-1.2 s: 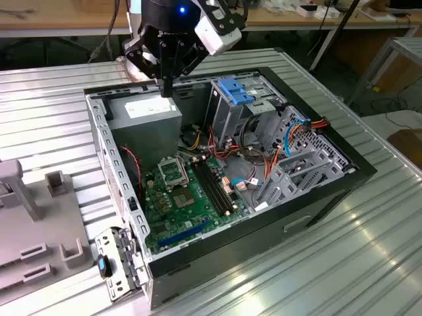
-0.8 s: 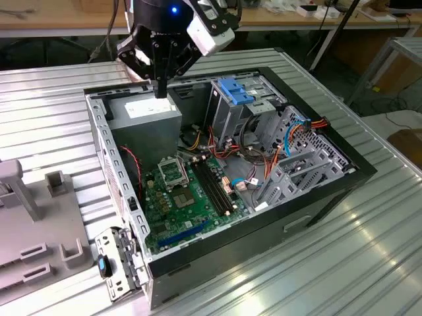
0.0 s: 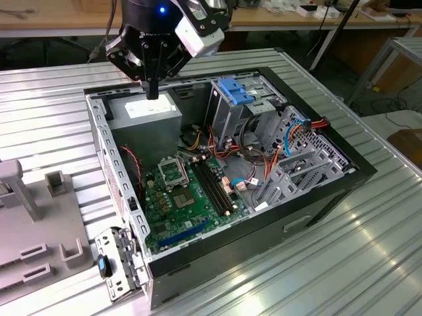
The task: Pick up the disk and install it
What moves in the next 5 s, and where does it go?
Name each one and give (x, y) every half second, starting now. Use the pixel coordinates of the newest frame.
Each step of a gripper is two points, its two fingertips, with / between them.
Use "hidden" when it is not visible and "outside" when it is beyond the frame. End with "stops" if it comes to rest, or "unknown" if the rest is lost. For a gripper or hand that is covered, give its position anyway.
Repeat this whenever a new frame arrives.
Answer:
gripper: (154, 97)/(154, 97) (145, 99)/(145, 99) (138, 100)/(138, 100) (132, 101)/(132, 101) (127, 102)/(127, 102) (120, 103)/(120, 103) (115, 103)/(114, 103) (109, 103)/(108, 103) (104, 101)/(104, 101) (99, 96)/(99, 96) (89, 93)/(88, 93)

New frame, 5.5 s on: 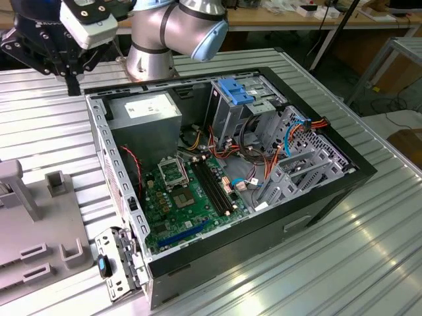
gripper: (74, 94)/(73, 94) (48, 97)/(48, 97) (30, 100)/(29, 100) (7, 103)/(7, 103) (2, 104)/(2, 104) outside outside outside outside stops

